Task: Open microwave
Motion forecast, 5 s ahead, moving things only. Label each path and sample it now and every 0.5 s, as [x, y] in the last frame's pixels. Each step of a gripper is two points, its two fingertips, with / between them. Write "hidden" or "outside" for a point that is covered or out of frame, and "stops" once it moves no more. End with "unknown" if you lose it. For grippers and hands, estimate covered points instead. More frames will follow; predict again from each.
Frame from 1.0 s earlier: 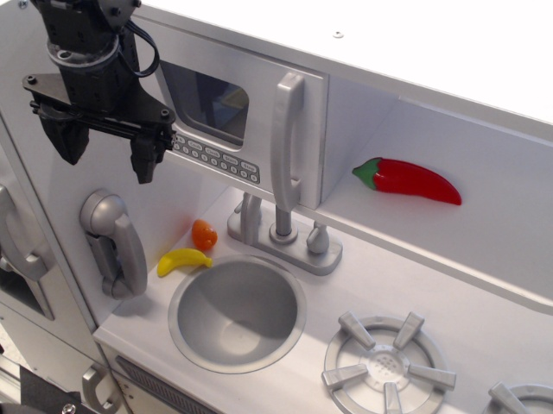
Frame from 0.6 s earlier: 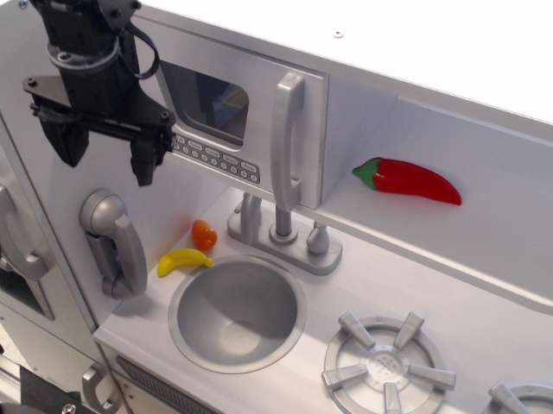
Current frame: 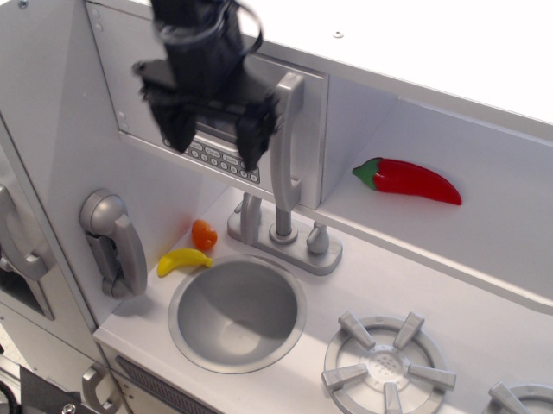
white microwave door with gray handle: [213, 109] [213, 109] [213, 109] [205, 116] [198, 123] [197, 123] [196, 124] [194, 126] [192, 127] [146, 145] [100, 163]
black robot gripper: [180, 153]/[251, 170] [232, 138]/[303, 156] [264, 145]/[302, 155] [246, 158]/[274, 167] [214, 177]/[258, 196] [219, 200]/[290, 234] [233, 180]/[309, 212] [251, 150]/[324, 176] [268, 119]/[340, 139] [206, 116]/[276, 135] [144, 113]/[212, 131]

